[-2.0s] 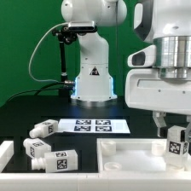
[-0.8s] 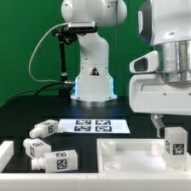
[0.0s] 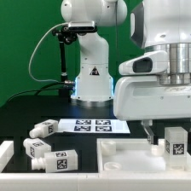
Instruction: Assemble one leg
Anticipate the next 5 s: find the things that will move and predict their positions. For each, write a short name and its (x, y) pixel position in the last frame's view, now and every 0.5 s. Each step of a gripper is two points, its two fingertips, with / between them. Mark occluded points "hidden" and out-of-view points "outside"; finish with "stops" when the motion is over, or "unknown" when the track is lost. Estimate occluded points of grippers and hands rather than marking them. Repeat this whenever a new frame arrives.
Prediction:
gripper: (158, 144)/(187, 143) (166, 143)/(183, 144) (171, 142)/(182, 145) (171, 142)/(182, 145) (159, 142)/outside (161, 141)/outside (170, 141)/(187, 143) (172, 139)/(183, 143) (175, 139)/(180, 144) (166, 140)/outside (160, 141)/outside

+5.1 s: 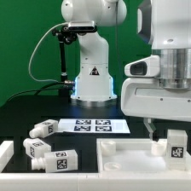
gripper: (160, 141)/outside (171, 142)/(185, 145) (181, 142)/(189, 147) (186, 144)/(188, 149) (174, 142)/outside (169, 142)/outside (167, 143)/outside (160, 144)/outside (164, 144)/(188, 145) (167, 144)/(184, 145) (168, 142)/(180, 146)

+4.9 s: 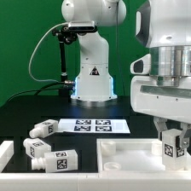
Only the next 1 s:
gripper: (168, 142)/(180, 146) (175, 142)/(178, 146) (176, 142)/(176, 146)

